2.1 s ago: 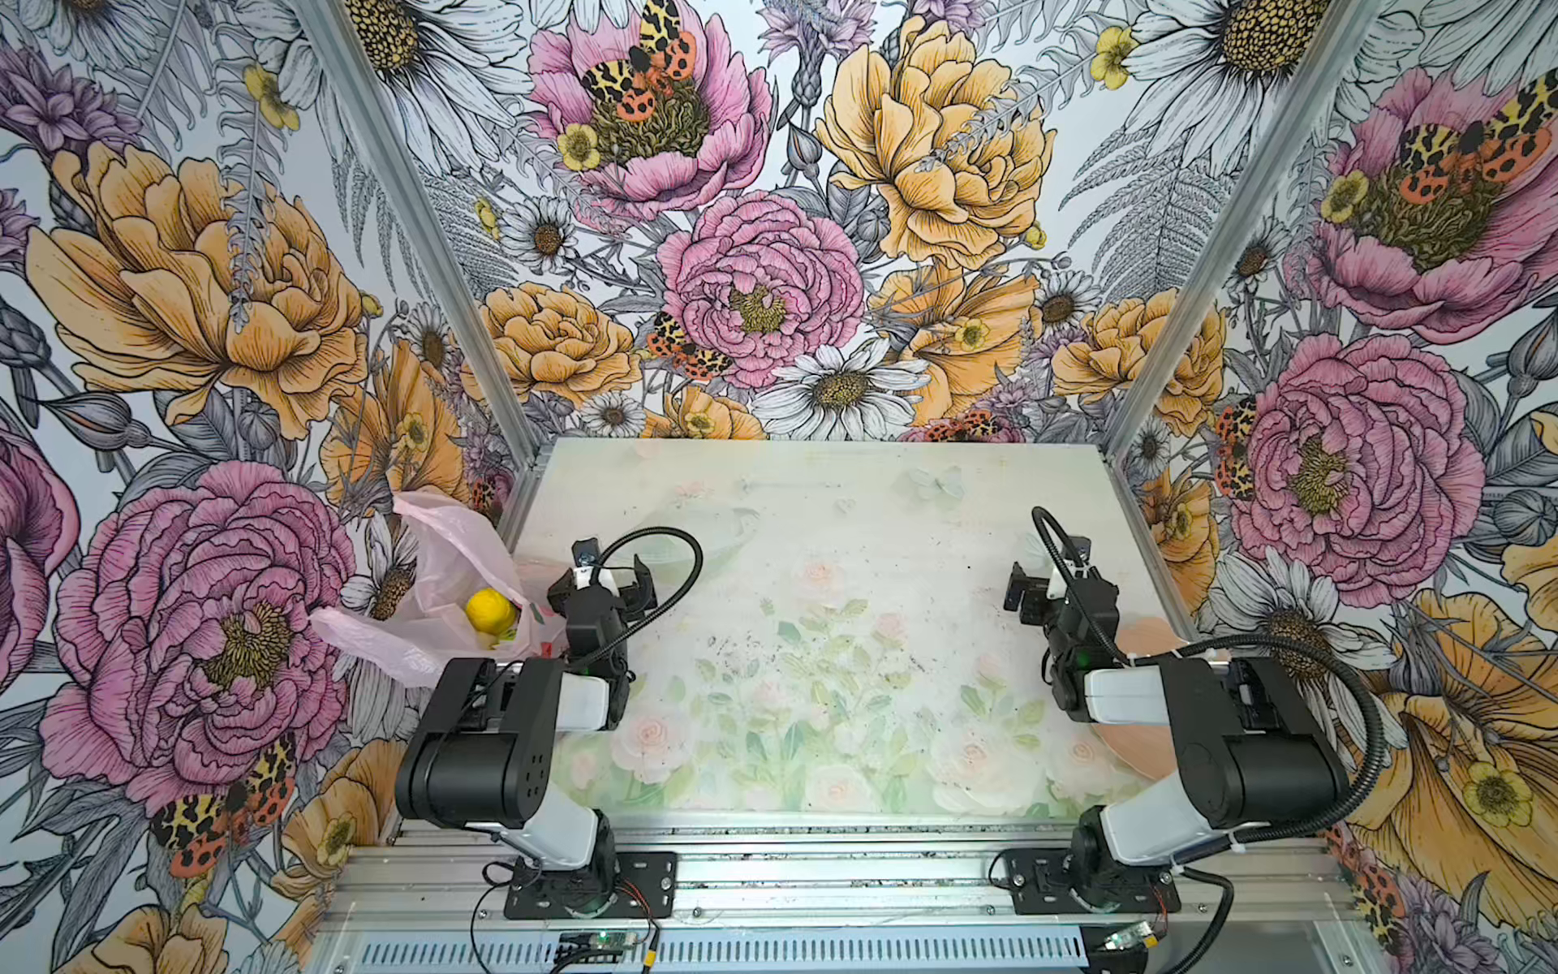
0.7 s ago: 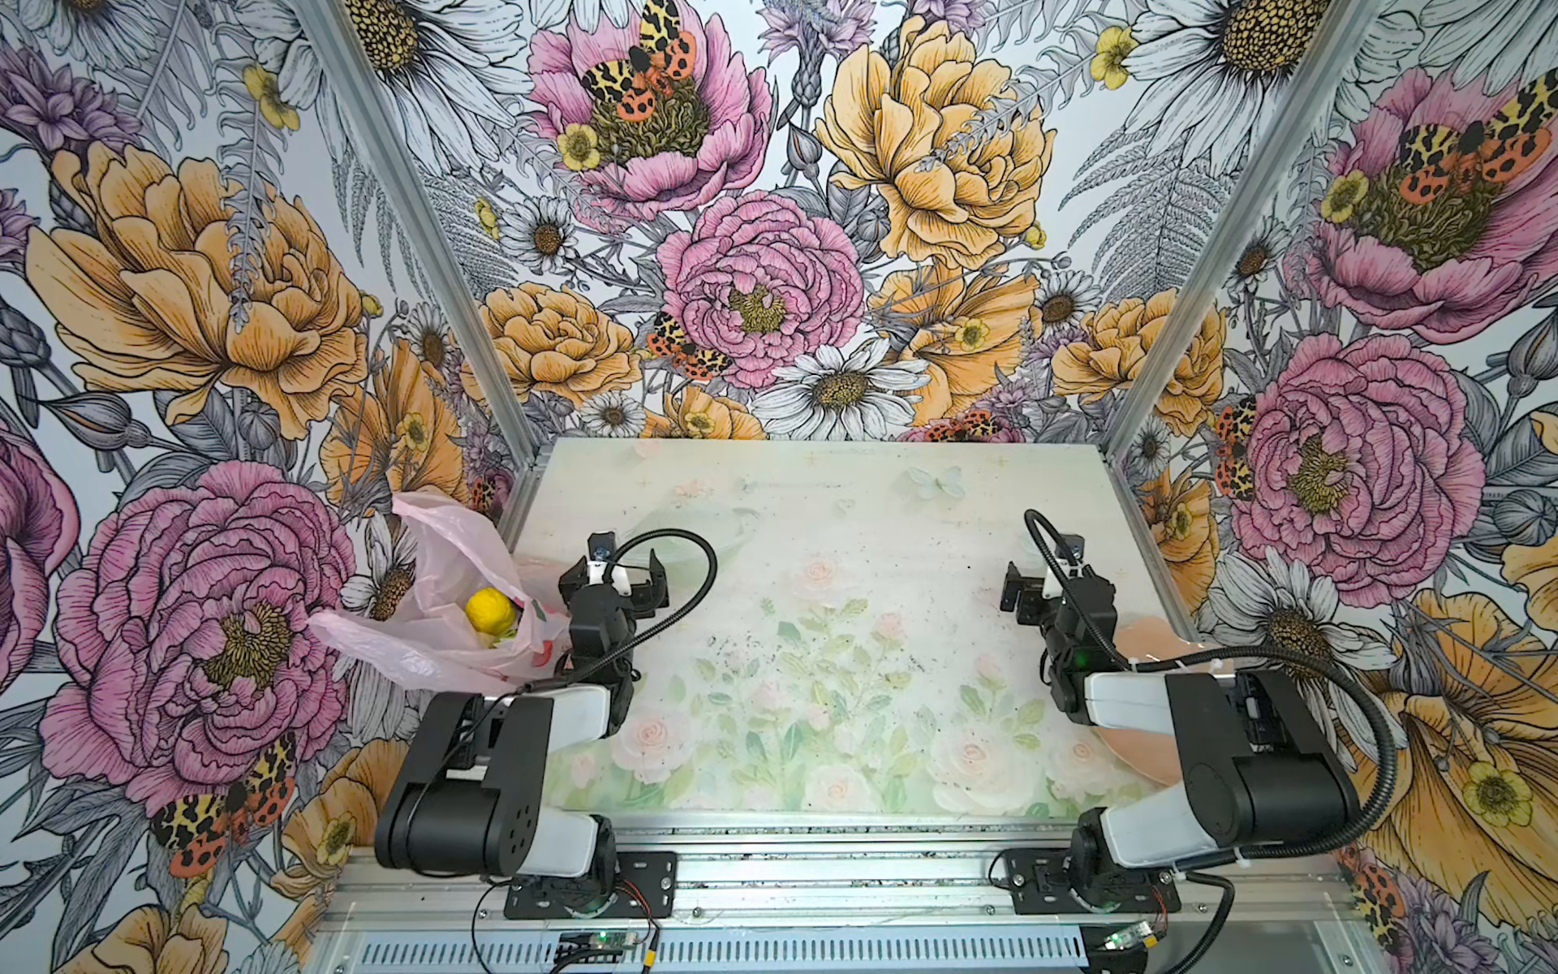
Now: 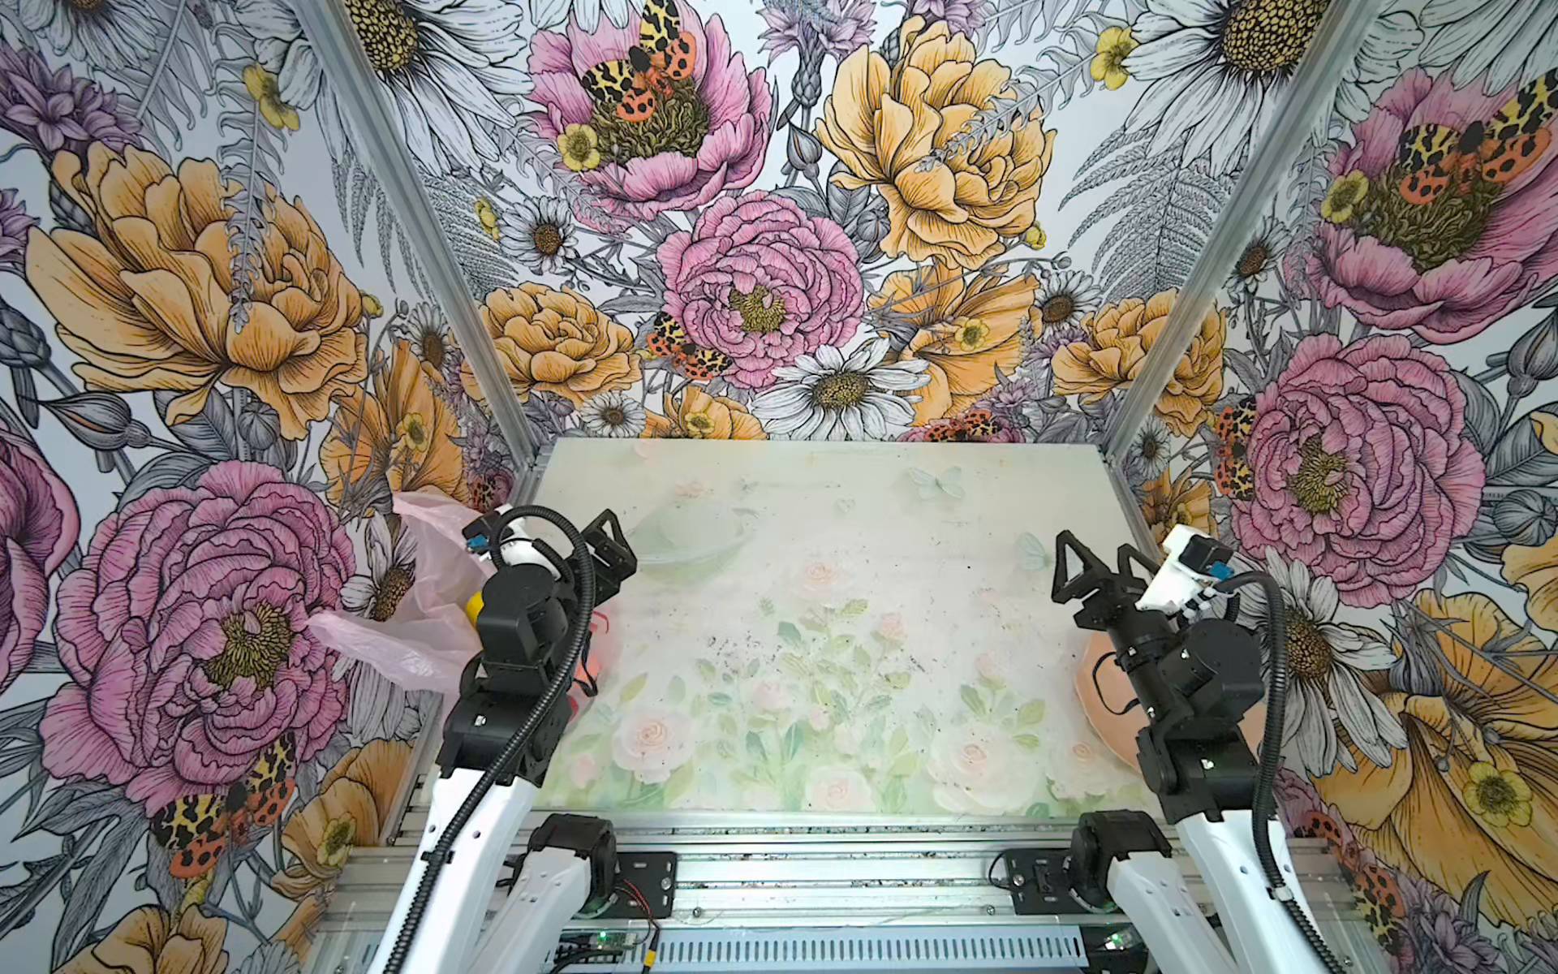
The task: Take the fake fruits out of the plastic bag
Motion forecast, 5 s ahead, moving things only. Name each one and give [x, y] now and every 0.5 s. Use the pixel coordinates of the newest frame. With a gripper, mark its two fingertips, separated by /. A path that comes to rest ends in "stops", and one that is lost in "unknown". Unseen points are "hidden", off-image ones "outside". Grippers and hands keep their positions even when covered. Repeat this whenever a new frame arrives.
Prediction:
pink plastic bag: [482, 623] [482, 623] [482, 623] [586, 605] [685, 588] [748, 581] [764, 580] [764, 580] [763, 577] [772, 570] [847, 554]
yellow fake lemon: [489, 611] hidden hidden hidden hidden [747, 555] [747, 555] [747, 555] [751, 554] [757, 553] hidden
robot's left gripper: [558, 551]/[613, 515] [459, 621]/[511, 562] [518, 586]/[534, 567] [658, 507]/[658, 507] [845, 513]/[845, 513] [893, 548]/[932, 564] [736, 541]/[800, 545] [656, 567]/[717, 547] [682, 522]/[716, 511] [730, 442]/[730, 442] [770, 435]/[770, 435]
robot's right gripper: [1058, 534]/[1115, 548] [997, 572]/[1038, 586] [999, 576]/[1039, 588] [1011, 575]/[1053, 596] [1019, 571]/[1059, 595] [1006, 555]/[1047, 576] [892, 526]/[945, 519] [833, 522]/[874, 508] [834, 534]/[841, 531] [885, 495]/[887, 495] [928, 509]/[930, 510]

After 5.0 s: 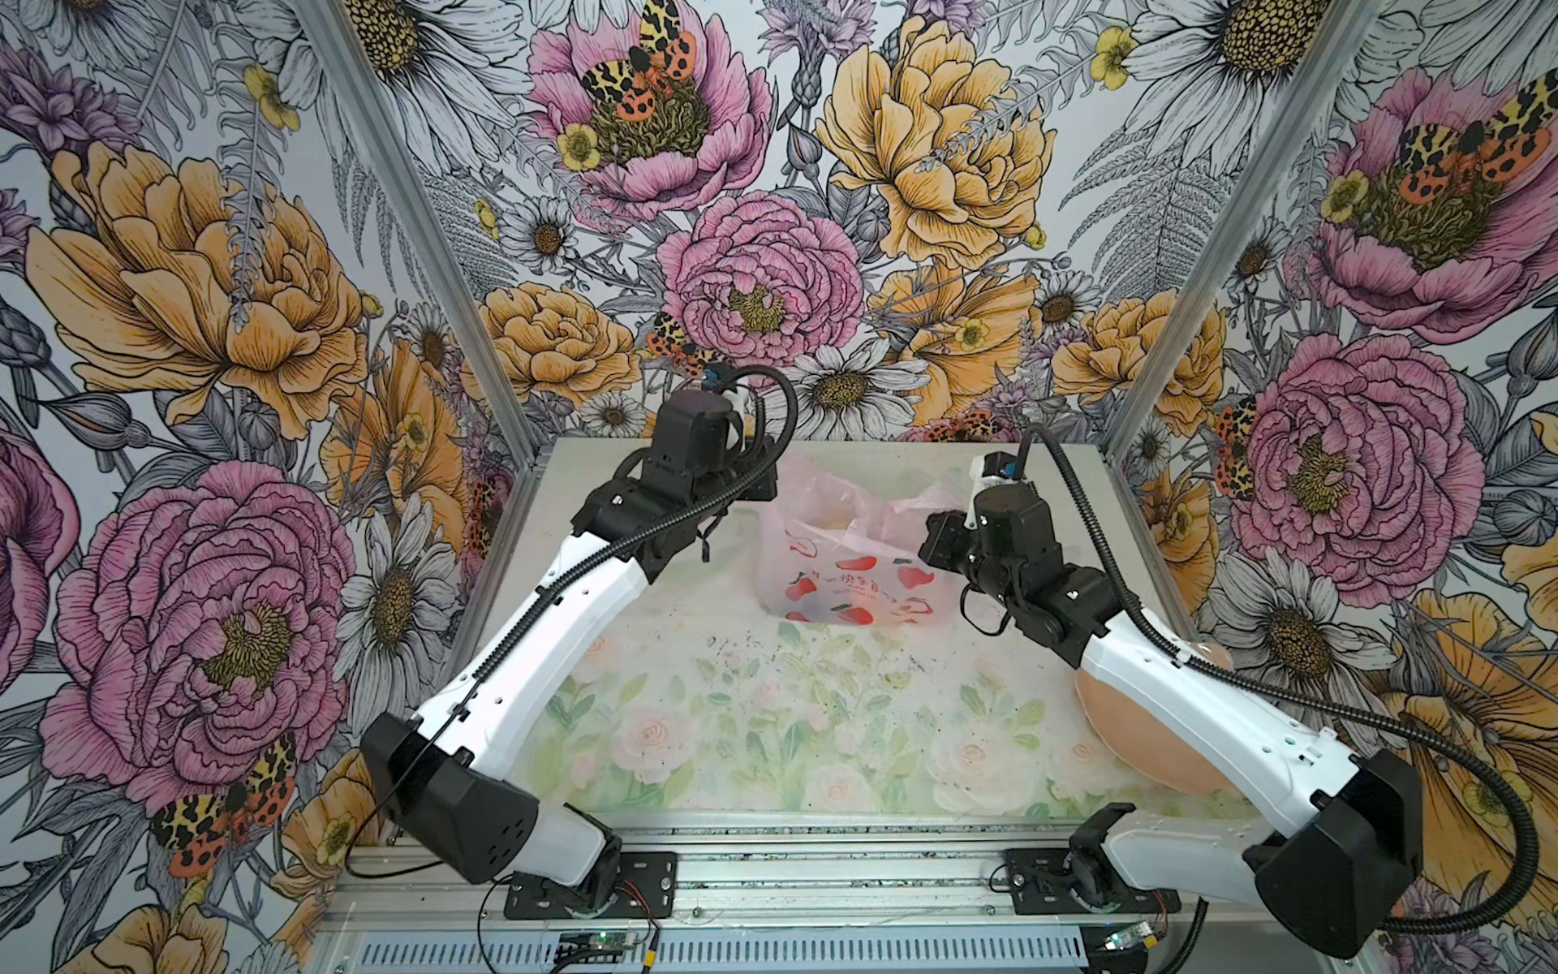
pink plastic bag: [852, 553] [857, 584] [855, 582] [858, 582] [866, 585] stops
robot's left gripper: [767, 446]/[767, 446] [738, 566]/[738, 566] [704, 556]/[751, 547] [714, 545]/[771, 546] [812, 551]/[864, 554] [759, 607]/[819, 603] [789, 598]/[815, 594] [750, 589]/[750, 589] [778, 597]/[778, 597] stops
robot's right gripper: [930, 519]/[931, 519] [969, 607]/[971, 608] [946, 607]/[947, 607] [934, 599]/[935, 600] [932, 596]/[934, 597] [927, 603]/[928, 603] [936, 607]/[938, 608] [956, 590]/[957, 590] [963, 593]/[988, 613] [977, 586]/[1032, 599] [871, 641]/[928, 628]

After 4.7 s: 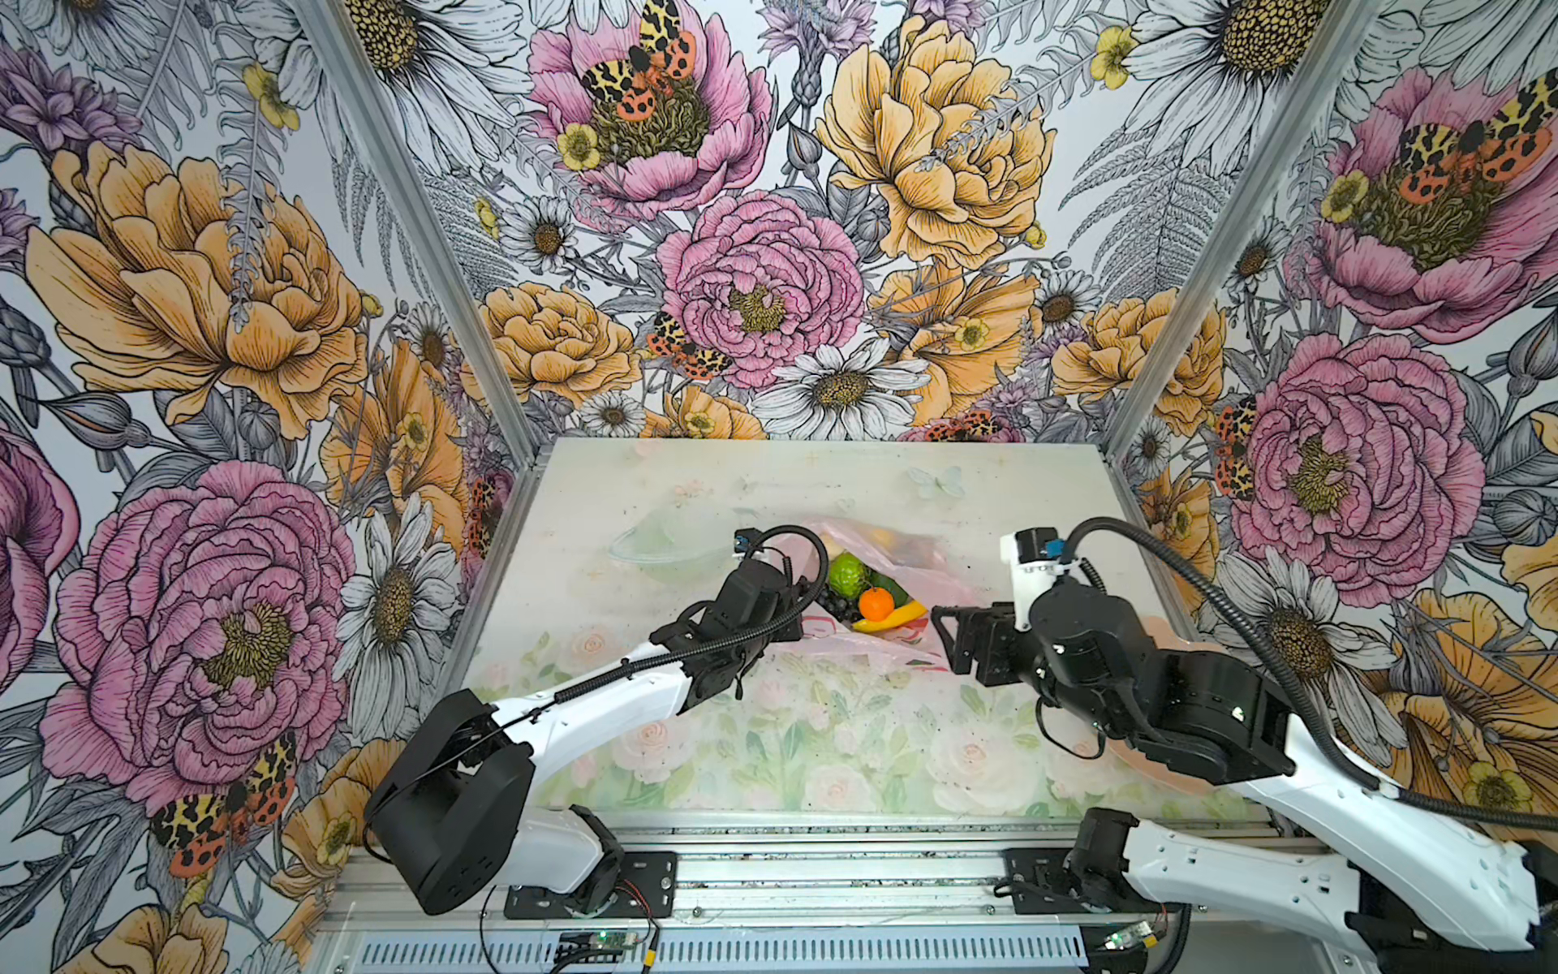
pink plastic bag: [879, 594] [870, 594] [859, 593] [852, 591] [842, 592] [823, 609] [829, 609] [833, 609] [825, 609] [811, 607] [806, 604]
yellow fake lemon: [881, 541] hidden hidden hidden [859, 567] [850, 580] [848, 576] [847, 575] [840, 577] [821, 579] [803, 577]
bumpy green fake fruit: [847, 577] [846, 576] [844, 577] [844, 579] [836, 583] [818, 594] [816, 597] [817, 600] [815, 602] [799, 605] [786, 606]
yellow fake banana: [891, 618] [888, 620] [886, 621] [895, 614] [908, 604] hidden hidden hidden hidden hidden [857, 587]
dark fake grapes: [820, 599] [820, 601] [818, 600] [812, 597] [806, 594] [755, 609] hidden hidden [762, 614] [747, 624] [743, 631]
robot's left gripper: [790, 595]/[790, 595] [786, 593]/[786, 593] [775, 602]/[775, 602] [757, 597]/[757, 597] [718, 581]/[718, 581] [686, 613]/[686, 613] [721, 611]/[754, 609] [696, 562]/[755, 560] [720, 569]/[722, 568] [690, 590]/[690, 590] [704, 595]/[704, 595]
robot's right gripper: [933, 612]/[992, 608] [889, 626]/[942, 617] [911, 612]/[968, 597] [931, 600]/[945, 595] [943, 538]/[945, 538] [939, 553]/[940, 554] [926, 554]/[927, 555] [928, 558]/[929, 558] [931, 561]/[932, 562] [887, 530]/[890, 531] [917, 519]/[966, 530]

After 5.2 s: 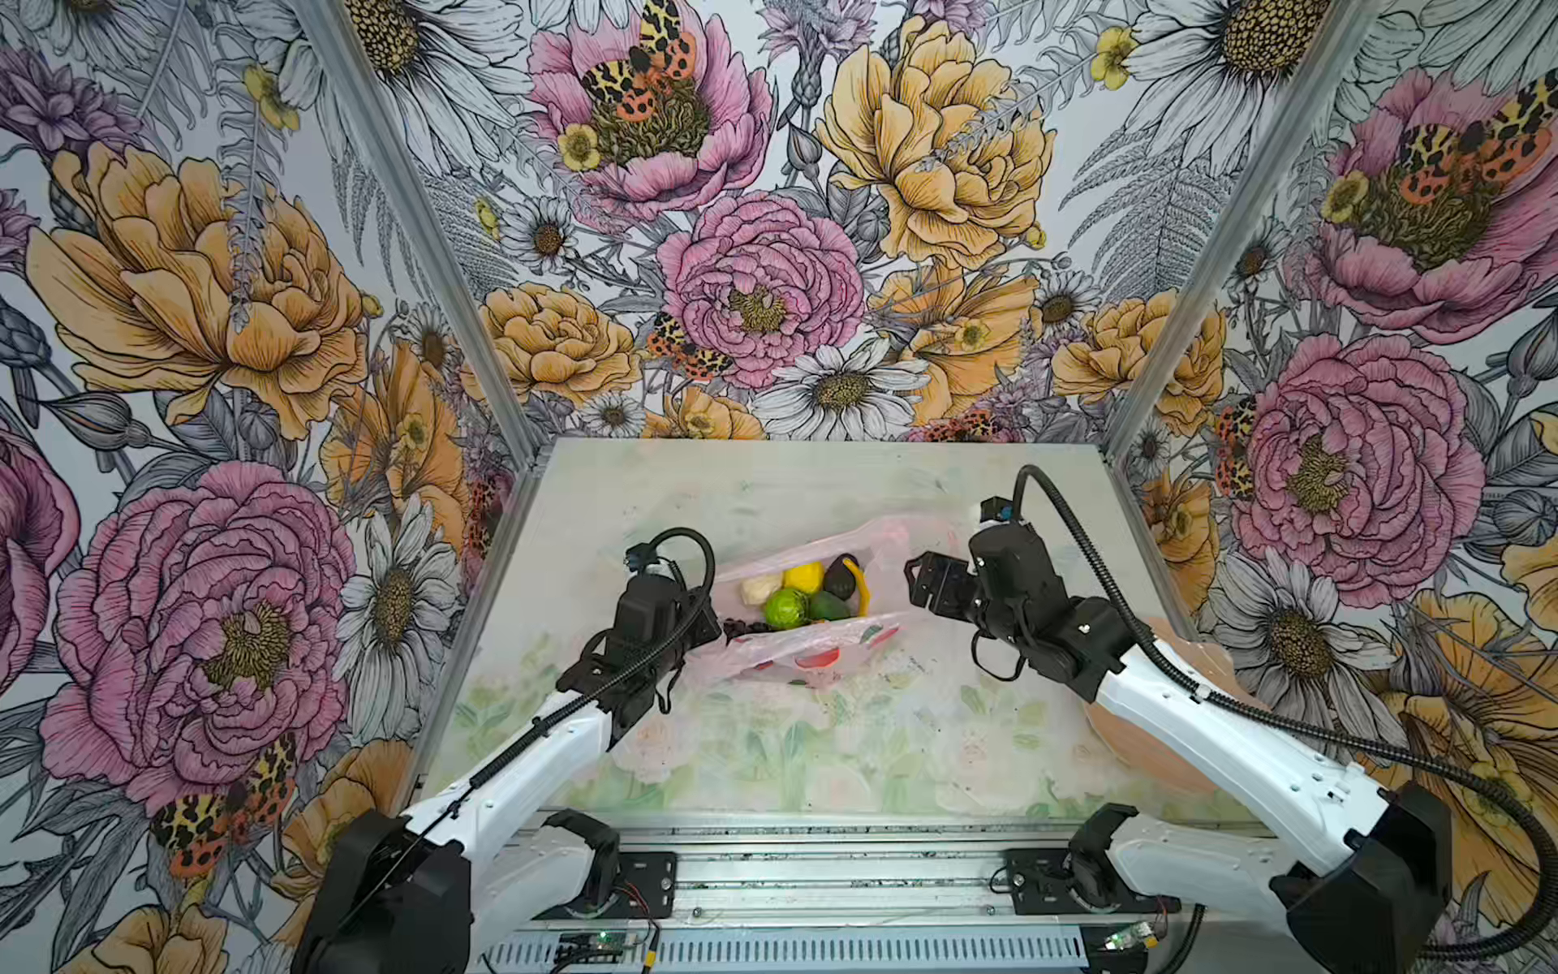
robot's left gripper: [709, 597]/[709, 597] [706, 596]/[706, 596] [671, 599]/[671, 599] [693, 573]/[693, 573] [701, 575]/[701, 575] [705, 573]/[705, 573] [707, 573]/[707, 573] [674, 564]/[674, 564] [658, 574]/[696, 553] [674, 589]/[729, 565] [668, 622]/[680, 615]
robot's right gripper: [909, 565]/[962, 579] [891, 590]/[907, 598] [911, 589]/[911, 589] [903, 597]/[924, 610] [919, 582]/[983, 588] [855, 592]/[919, 579] [865, 583]/[878, 581] [862, 582]/[863, 582] [860, 600]/[861, 600] [849, 610]/[850, 610] [883, 591]/[884, 591]

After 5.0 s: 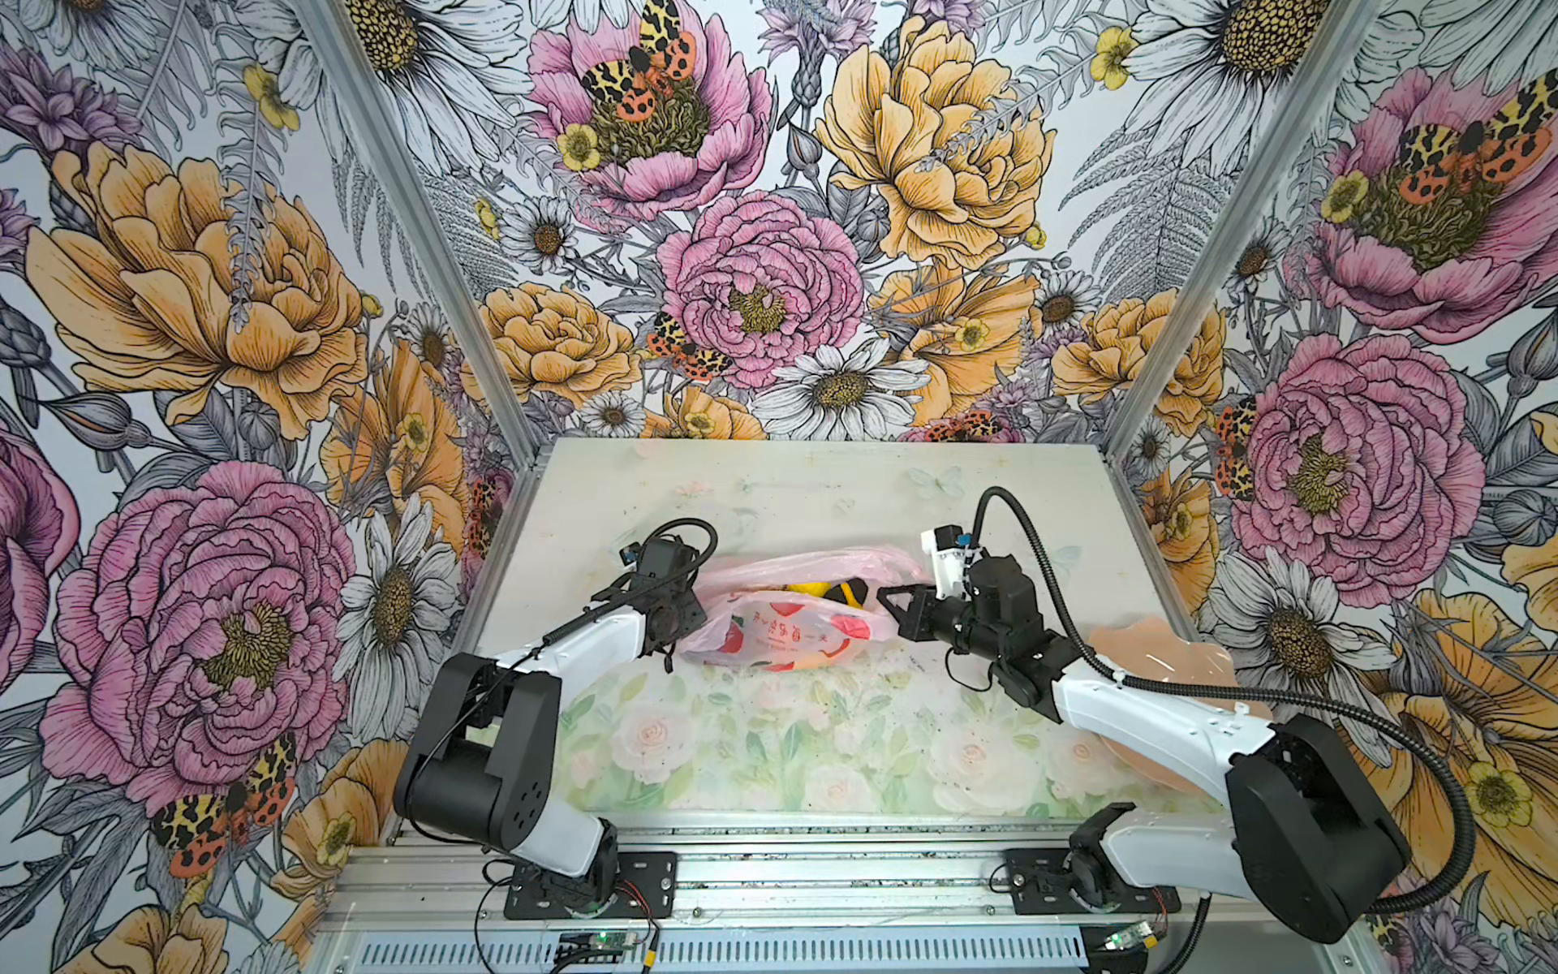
yellow fake banana: [842, 599] [847, 601] [851, 610] [842, 637] [843, 638] [850, 623] [850, 618] [852, 621] hidden [850, 604] [835, 642]
robot's left gripper: [669, 620]/[685, 611] [649, 634]/[649, 634] [654, 639]/[686, 618] [628, 638]/[685, 606] [671, 631]/[729, 605] [689, 669]/[695, 667] [694, 683]/[694, 683] [711, 694]/[711, 694] [709, 693]/[709, 693] [699, 700]/[699, 700] [694, 710]/[694, 710]
robot's right gripper: [878, 594]/[879, 594] [899, 579]/[900, 580] [897, 586]/[898, 586] [881, 614]/[883, 614] [875, 623]/[876, 623] [885, 599]/[887, 599] [886, 589]/[888, 590] [872, 563]/[923, 563] [805, 630]/[846, 591] [839, 561]/[841, 560] [832, 530]/[834, 530]

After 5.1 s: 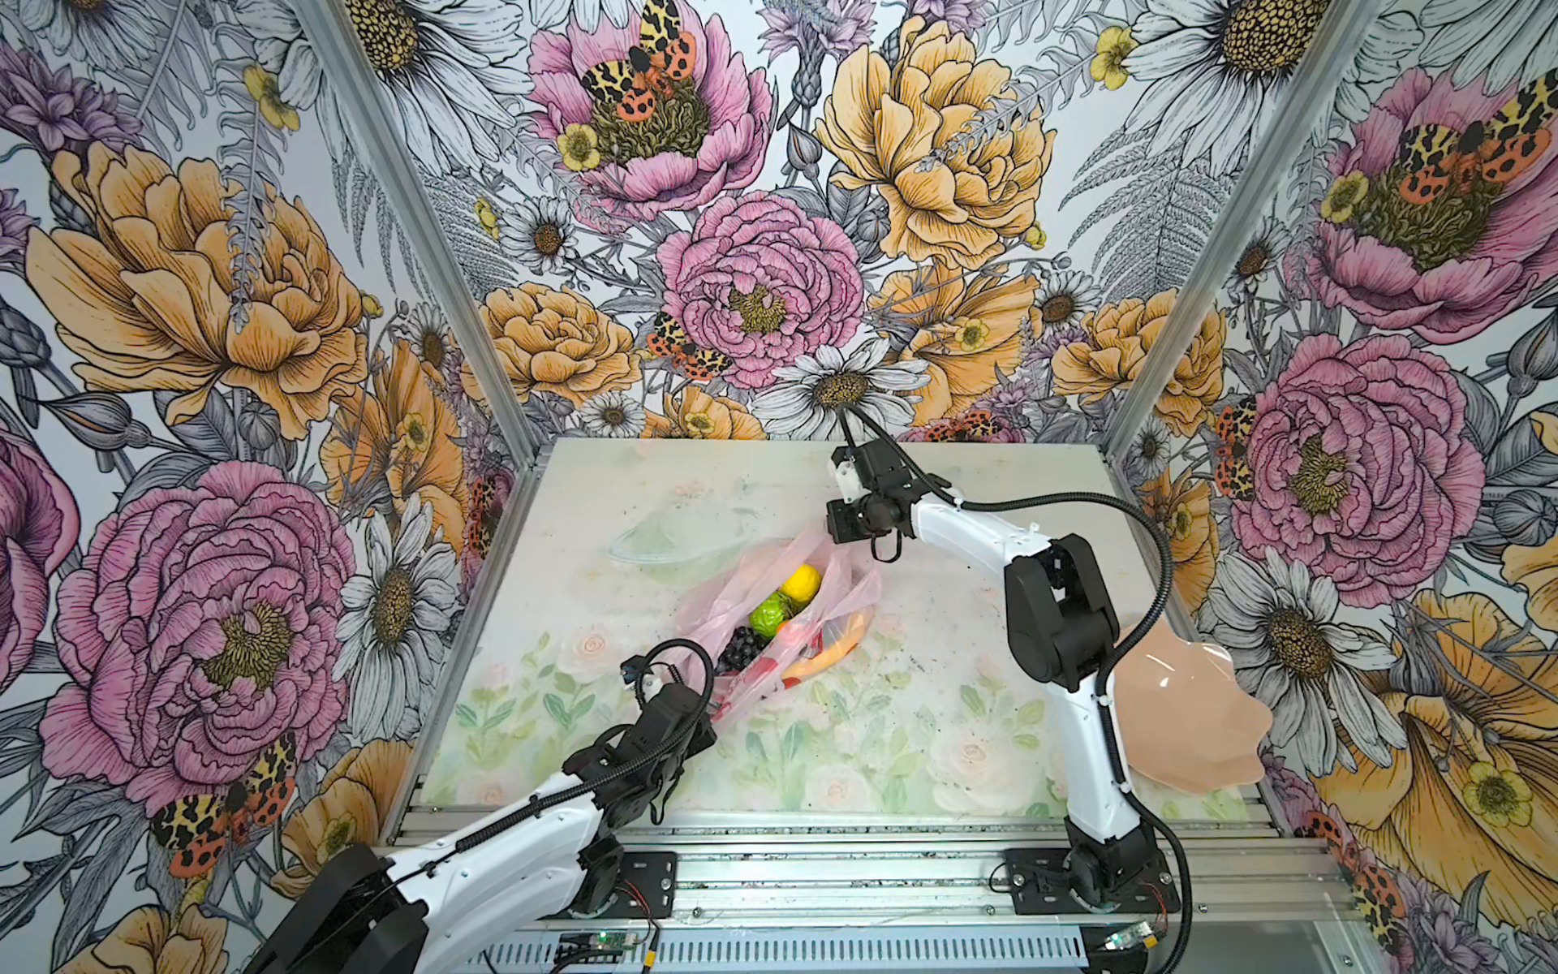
pink plastic bag: [779, 623] [789, 614] [791, 611] [800, 619] [784, 613] [733, 587] [709, 566] stops
yellow fake lemon: [798, 582] [798, 580] [798, 580] [805, 579] [794, 572] [736, 551] [699, 534] stops
bumpy green fake fruit: [767, 616] [772, 614] [774, 614] [778, 611] [767, 602] [718, 585] [689, 569] stops
small fake orange: hidden [801, 638] [803, 638] [811, 637] [799, 626] [754, 598] [730, 573] stops
yellow fake banana: [833, 648] [842, 633] [842, 633] [858, 614] [844, 613] [791, 574] [757, 540] stops
dark fake grapes: [738, 650] [738, 648] [740, 645] [753, 643] [743, 635] [704, 620] [684, 605] stops
robot's left gripper: [695, 711]/[695, 711] [717, 701]/[717, 701] [725, 697]/[725, 697] [718, 690]/[718, 690] [720, 689]/[720, 689] [670, 680]/[670, 680] [675, 654]/[675, 654] [694, 651]/[694, 651] stops
robot's right gripper: [826, 528]/[832, 527] [832, 522]/[887, 518] [851, 584]/[867, 587] [890, 612]/[891, 613] [894, 625]/[895, 625] [805, 562]/[806, 562] [783, 528]/[808, 541] [832, 524]/[871, 539] [995, 622]/[1049, 636] [1054, 671]/[1091, 680] [1074, 685]/[1086, 687]

